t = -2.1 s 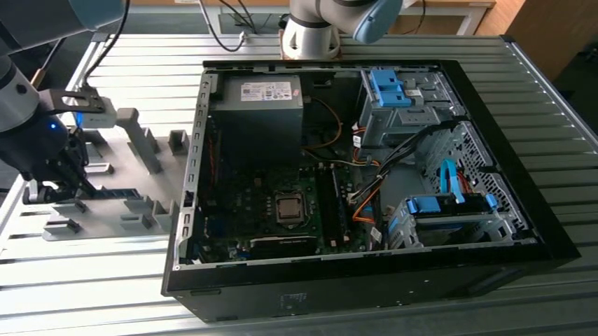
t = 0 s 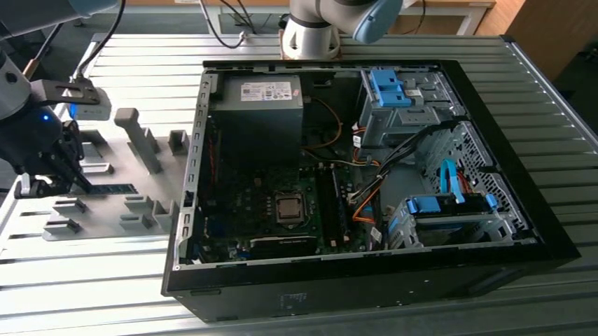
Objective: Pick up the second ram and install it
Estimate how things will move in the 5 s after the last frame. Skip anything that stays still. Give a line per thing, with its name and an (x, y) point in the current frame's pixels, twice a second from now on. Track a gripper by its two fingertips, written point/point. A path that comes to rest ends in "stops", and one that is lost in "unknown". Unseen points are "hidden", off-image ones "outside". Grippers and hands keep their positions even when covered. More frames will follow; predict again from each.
RAM stick: (91, 190) (90, 189) (89, 188) (87, 187) (86, 186) (84, 185) (83, 184) (82, 183) (80, 181) (78, 179) (77, 177)
gripper: (81, 187)/(80, 190) (80, 187)/(79, 189) (79, 186)/(78, 188) (78, 185)/(77, 187) (77, 184)/(76, 186) (76, 183)/(75, 185) (75, 181)/(74, 183) (73, 180)/(73, 182) (72, 178)/(71, 180) (70, 176)/(69, 178) (68, 174)/(67, 176)

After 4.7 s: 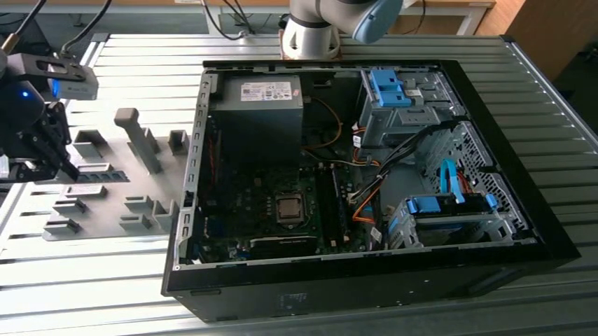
RAM stick: (78, 178) (76, 176) (74, 175) (73, 173) (72, 171) (70, 170) (69, 168) (67, 166) (66, 165) (63, 162) (59, 159)
gripper: (69, 175)/(68, 177) (68, 173)/(67, 176) (66, 172)/(65, 174) (65, 170)/(64, 172) (63, 168)/(62, 170) (62, 167)/(61, 169) (60, 165)/(59, 167) (59, 164)/(58, 166) (57, 162)/(56, 164) (56, 160)/(55, 162) (52, 157)/(51, 159)

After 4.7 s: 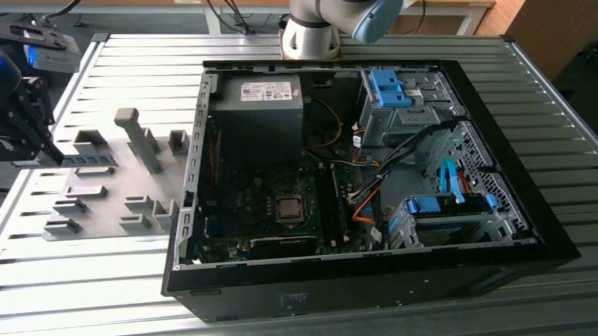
RAM stick: (62, 161) (58, 157) (54, 153) (50, 149) (47, 146) (42, 141) (37, 136) (32, 132) (26, 126) (21, 120) (15, 113)
gripper: (55, 159)/(53, 161) (51, 155)/(50, 157) (47, 151)/(46, 153) (43, 146)/(42, 149) (39, 142)/(38, 144) (35, 138)/(34, 140) (31, 133)/(30, 136) (27, 128)/(25, 131) (22, 123)/(20, 125) (17, 117)/(15, 119) (12, 111)/(10, 113)

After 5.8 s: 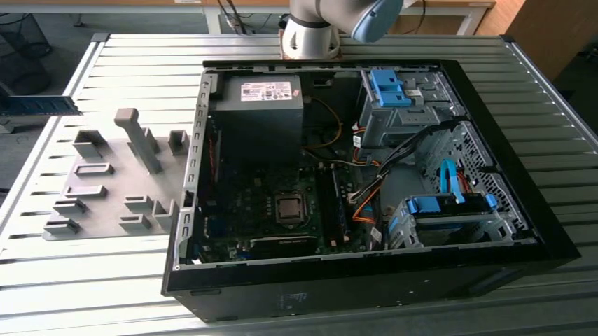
RAM stick: (9, 106) (9, 106) (11, 105) (15, 105) (19, 105) (22, 105) (25, 105) (29, 105) (33, 105) (36, 105) (41, 105)
gripper: (5, 104)/(3, 106) (5, 103)/(3, 106) (8, 103)/(6, 106) (11, 103)/(9, 106) (15, 103)/(13, 106) (18, 103)/(17, 106) (22, 103)/(20, 106) (26, 103)/(24, 106) (29, 103)/(27, 106) (33, 103)/(31, 106) (36, 103)/(35, 106)

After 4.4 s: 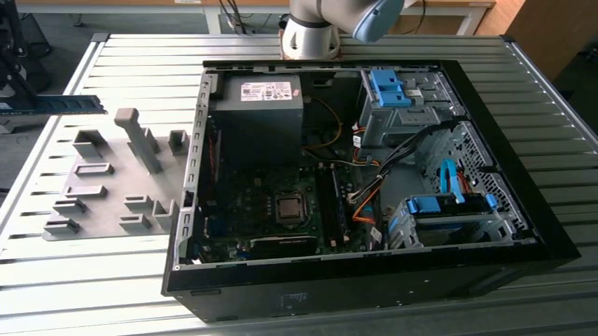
RAM stick: (36, 105) (40, 105) (44, 105) (48, 105) (52, 105) (57, 105) (61, 105) (65, 105) (70, 104) (75, 104) (79, 104)
gripper: (32, 103)/(30, 106) (36, 103)/(34, 106) (40, 103)/(39, 106) (45, 103)/(43, 106) (50, 103)/(48, 105) (54, 103)/(53, 105) (58, 103)/(57, 105) (63, 103)/(61, 105) (67, 103)/(66, 105) (72, 103)/(71, 105) (76, 103)/(75, 105)

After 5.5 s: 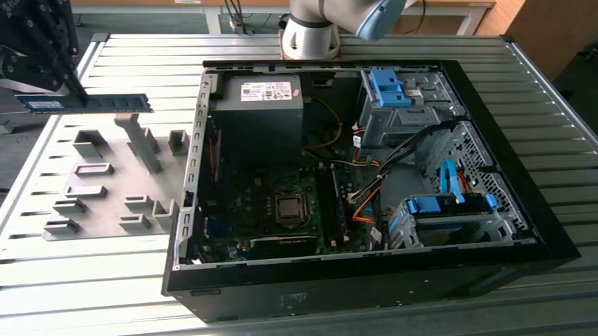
RAM stick: (84, 104) (89, 104) (93, 104) (98, 104) (103, 104) (109, 103) (115, 103) (119, 103) (124, 103) (130, 103) (135, 103)
gripper: (81, 103)/(80, 105) (85, 103)/(84, 105) (90, 103)/(89, 105) (95, 103)/(94, 105) (99, 102)/(98, 105) (104, 102)/(103, 105) (110, 102)/(109, 105) (115, 102)/(114, 105) (120, 102)/(119, 105) (125, 102)/(124, 105) (130, 102)/(129, 104)

